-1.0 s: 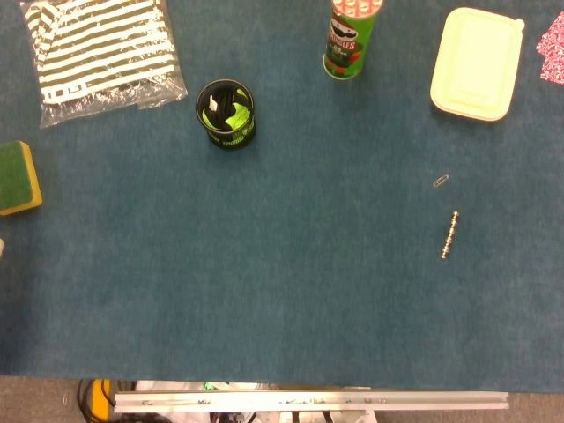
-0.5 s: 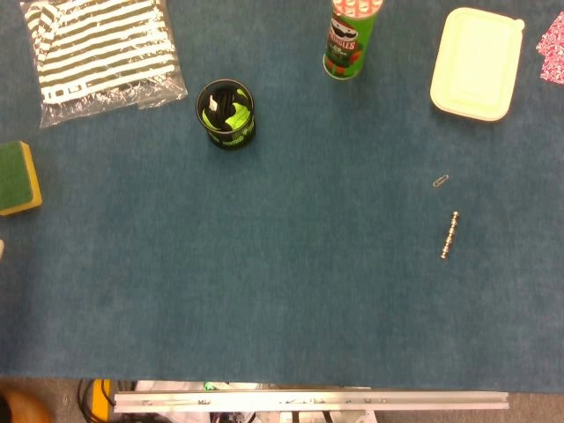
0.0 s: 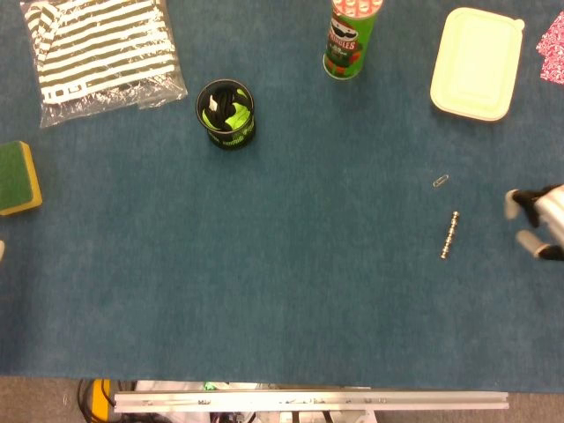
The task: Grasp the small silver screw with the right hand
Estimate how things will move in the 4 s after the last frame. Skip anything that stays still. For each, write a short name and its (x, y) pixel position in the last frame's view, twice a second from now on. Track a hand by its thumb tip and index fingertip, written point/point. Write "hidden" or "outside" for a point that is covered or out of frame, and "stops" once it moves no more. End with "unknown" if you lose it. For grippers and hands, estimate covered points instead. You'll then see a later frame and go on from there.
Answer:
small silver beaded screw: (450, 234) (450, 234) (450, 234) (450, 234) (450, 234) (452, 234) (457, 237) (464, 234) (453, 218)
right robot hand: (519, 234)/(511, 216) (464, 252)/(451, 238) (456, 259)/(442, 247) (452, 257)/(441, 246) (446, 256)/(439, 248) (447, 256)/(441, 248) (447, 255)/(443, 248) (451, 251)/(449, 243) (463, 227)/(464, 218)

